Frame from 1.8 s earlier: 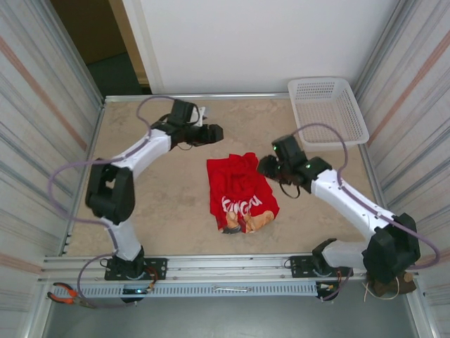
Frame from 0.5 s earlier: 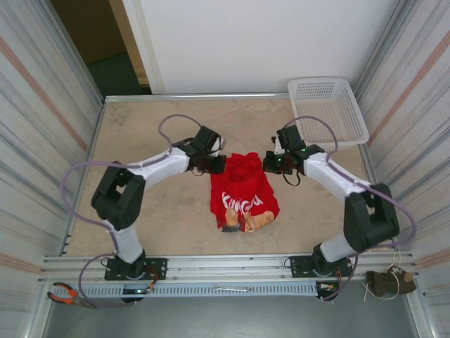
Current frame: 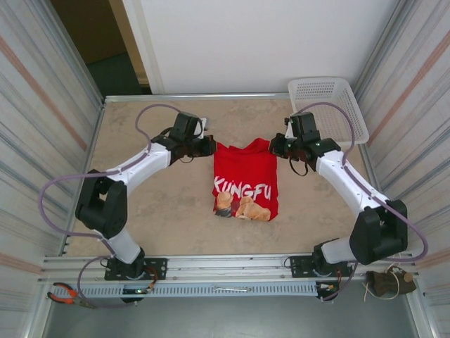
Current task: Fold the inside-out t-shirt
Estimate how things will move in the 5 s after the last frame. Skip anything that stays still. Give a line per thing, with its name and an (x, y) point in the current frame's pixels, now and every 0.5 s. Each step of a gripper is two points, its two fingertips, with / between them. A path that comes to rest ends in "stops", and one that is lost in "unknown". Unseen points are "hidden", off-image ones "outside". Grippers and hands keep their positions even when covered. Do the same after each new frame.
red printed t-shirt: (245, 180) (248, 176) (251, 174) (252, 173) (252, 173) (252, 173) (251, 175) (250, 175) (250, 175) (242, 181) (241, 182)
robot's left gripper: (215, 148)/(216, 148) (223, 143)/(223, 143) (223, 139)/(233, 137) (201, 146)/(214, 143) (216, 183)/(228, 183) (221, 189)/(231, 190) (225, 196)/(230, 196) (226, 168)/(238, 169) (229, 178)/(240, 176) (219, 193)/(232, 192) (201, 159)/(213, 153)
robot's right gripper: (272, 146)/(272, 146) (281, 146)/(282, 146) (288, 151)/(293, 155) (267, 136)/(280, 142) (226, 149)/(240, 150) (238, 152)/(239, 152) (236, 148)/(241, 149) (256, 157)/(259, 158) (260, 198)/(260, 198) (268, 190)/(268, 190) (258, 149)/(265, 152)

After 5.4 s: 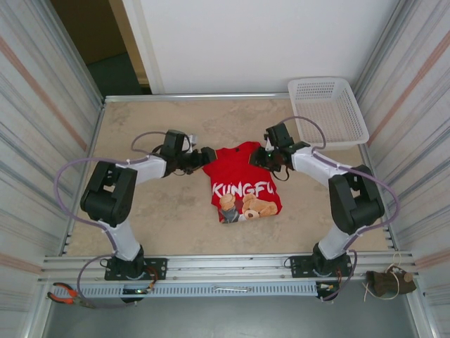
red printed t-shirt: (241, 182) (242, 182) (244, 182) (242, 181) (242, 181) (242, 181) (242, 181) (242, 182) (242, 183) (245, 183) (242, 144)
robot's left gripper: (204, 165)/(216, 158) (214, 160)/(214, 160) (221, 151)/(222, 150) (203, 150)/(210, 145) (225, 147)/(234, 143) (218, 152)/(228, 147) (198, 154)/(212, 146) (209, 157)/(223, 150) (210, 158)/(225, 151) (229, 160)/(230, 159) (225, 121)/(225, 121)
robot's right gripper: (252, 161)/(258, 163) (259, 178)/(266, 180) (261, 180)/(267, 183) (263, 179)/(268, 182) (254, 144)/(256, 145) (265, 150)/(267, 151) (269, 140)/(281, 148) (249, 153)/(262, 159) (249, 154)/(260, 159) (251, 157)/(251, 157) (255, 124)/(255, 124)

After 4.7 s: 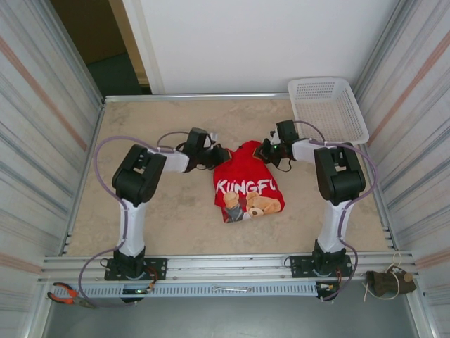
red printed t-shirt: (247, 182) (239, 118) (240, 150) (242, 153) (245, 155) (247, 158) stops
robot's left gripper: (230, 158)/(231, 158) (222, 92)/(222, 91) (223, 153)/(224, 152) (230, 143)/(230, 143) (229, 148)/(232, 148) (214, 122)/(230, 120) (231, 150)/(243, 143) (230, 132)/(243, 126) (223, 137)/(237, 131) (214, 156)/(230, 149) (227, 163)/(241, 157)
robot's right gripper: (254, 155)/(254, 156) (255, 99)/(255, 99) (255, 154)/(255, 154) (264, 155)/(265, 156) (268, 151)/(272, 154) (272, 136)/(275, 138) (268, 155)/(268, 155) (267, 132)/(268, 133) (266, 140)/(267, 141) (265, 152)/(267, 154) (265, 161)/(266, 162)

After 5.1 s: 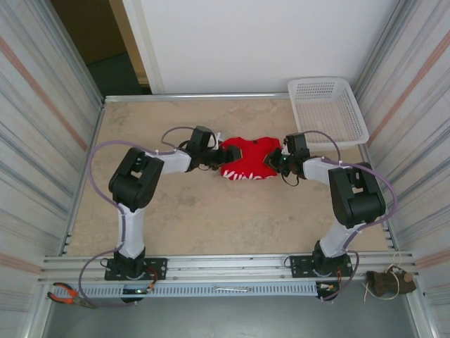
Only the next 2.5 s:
red printed t-shirt: (250, 158) (232, 153) (171, 142) (165, 143) stops
robot's left gripper: (230, 163)/(242, 158) (213, 154)/(213, 154) (150, 142)/(151, 142) (113, 129)/(135, 122) (139, 165)/(163, 166) (140, 161)/(163, 162)
robot's right gripper: (265, 161)/(266, 162) (270, 142)/(277, 148) (279, 158)/(289, 165) (293, 154)/(314, 167) (307, 154)/(331, 161) (304, 160)/(327, 164)

